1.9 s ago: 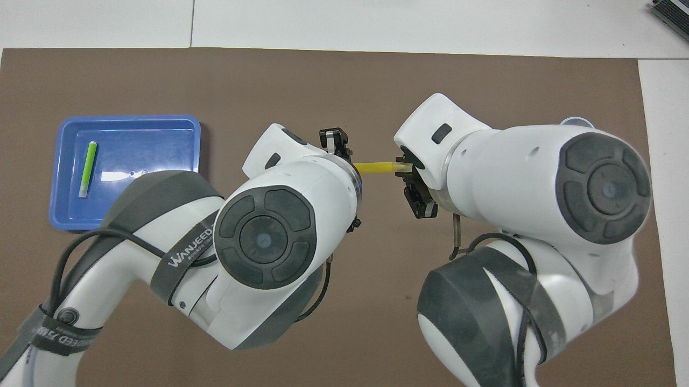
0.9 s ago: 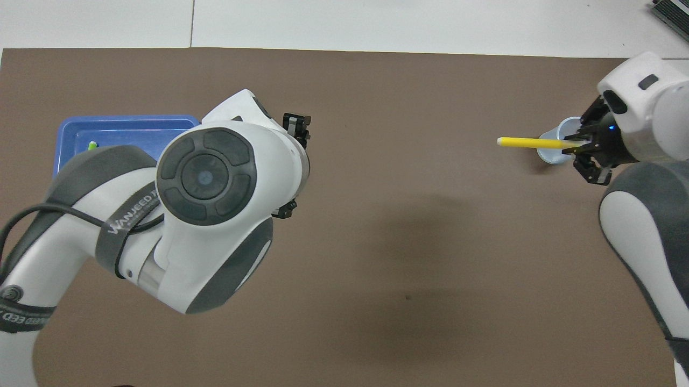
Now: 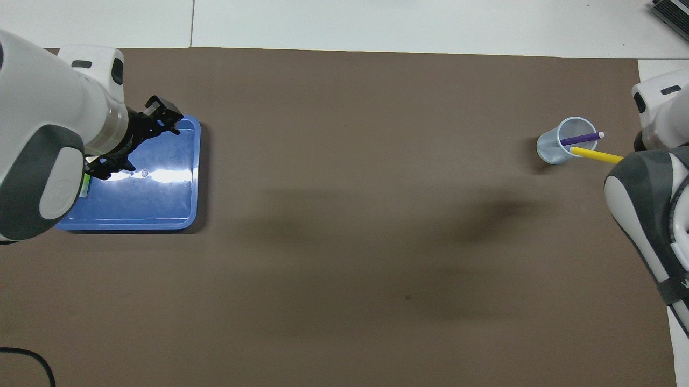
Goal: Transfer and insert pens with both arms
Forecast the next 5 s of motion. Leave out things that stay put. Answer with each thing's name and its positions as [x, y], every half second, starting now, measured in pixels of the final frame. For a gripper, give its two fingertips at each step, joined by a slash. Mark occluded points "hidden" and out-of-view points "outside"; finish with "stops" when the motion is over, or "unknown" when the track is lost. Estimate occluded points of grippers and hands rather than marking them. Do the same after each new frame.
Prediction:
yellow pen: [606, 157] [608, 145] [607, 143] [595, 148] [578, 142] stops
robot's left gripper: [172, 129]/[131, 163] [108, 143]/[55, 155] [86, 153]/[35, 151] [94, 149]/[50, 146] [104, 145]/[64, 141] [103, 142]/[65, 137] [108, 146]/[72, 141] [108, 147]/[83, 144] [101, 147]/[91, 146] stops
robot's right gripper: [637, 159]/[633, 167] [640, 149]/[634, 156] [633, 146]/[627, 153] [632, 146]/[626, 154] [641, 138]/[621, 161] [640, 146]/[618, 170] [625, 160]/[600, 185] [630, 169]/[599, 200] [650, 174]/[606, 218] [630, 182]/[582, 219] [621, 194]/[566, 216]

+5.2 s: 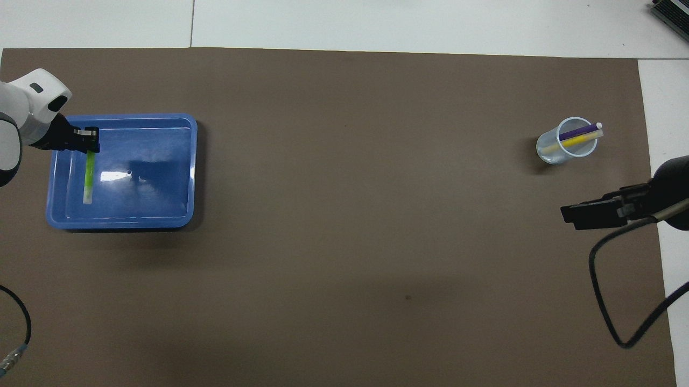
green pen: [89, 174] [112, 180] [151, 184] [202, 184] [248, 179] [293, 175] [334, 178] [347, 173] stops
robot's left gripper: [94, 146]/[86, 147] [96, 151]/[87, 154] [144, 159]/[137, 164] [183, 161]/[177, 168] [219, 169]/[217, 178] [256, 170]/[257, 180] [296, 178]/[298, 188] [306, 173]/[308, 183] [309, 173]/[312, 184] [310, 173]/[313, 183] [309, 167]/[313, 182]
robot's right gripper: [623, 195]/[567, 213] [619, 176]/[567, 205] [610, 138]/[575, 192] [534, 133]/[510, 188] [468, 132]/[443, 183] [425, 134]/[408, 185] [396, 141]/[391, 186] [379, 145]/[378, 183] [372, 155]/[372, 180] [374, 160]/[374, 172] [376, 160]/[377, 171]

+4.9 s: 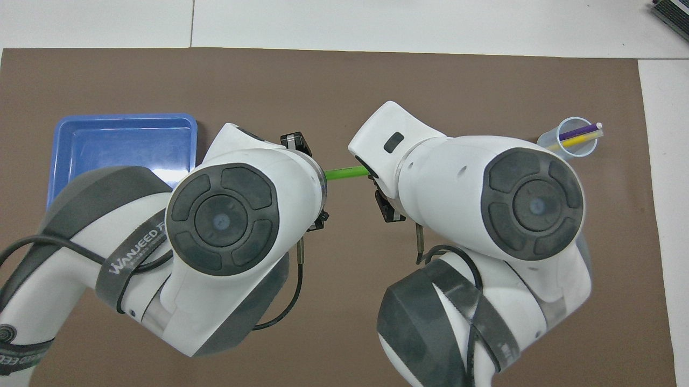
green pen: [350, 172] [361, 164] [463, 142] [566, 132] [626, 139] [618, 141] [608, 142] [597, 145] [591, 147] [578, 149] [574, 149]
robot's left gripper: [310, 169]/[313, 181] [301, 148]/[312, 196] [249, 118]/[254, 175] [165, 96]/[156, 152] [110, 101]/[80, 148] [73, 121]/[24, 153] [30, 153]/outside [12, 184]/outside [27, 177]/outside [35, 188]/outside [48, 185]/outside
robot's right gripper: [375, 161]/[376, 172] [382, 156]/[382, 168] [470, 137]/[470, 148] [592, 127]/[590, 137] [661, 141]/[657, 150] [650, 149]/[644, 157] [636, 145]/[631, 153] [624, 150]/[619, 157] [623, 150]/[619, 157] [627, 143]/[614, 162] [626, 141]/[613, 161]

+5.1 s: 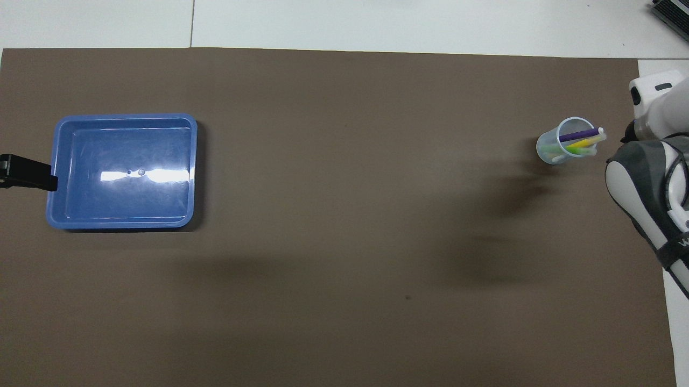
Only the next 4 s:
robot's left gripper: [49, 182]/outside [64, 180]/[2, 180] [60, 180]/outside [57, 183]/outside [63, 189]/outside stops
robot's right gripper: [629, 140]/[616, 160] [655, 138]/[629, 168] [653, 149]/[606, 173] [645, 151]/[591, 164] [659, 151]/[601, 160] [685, 156]/[622, 164] outside/[627, 167] stops

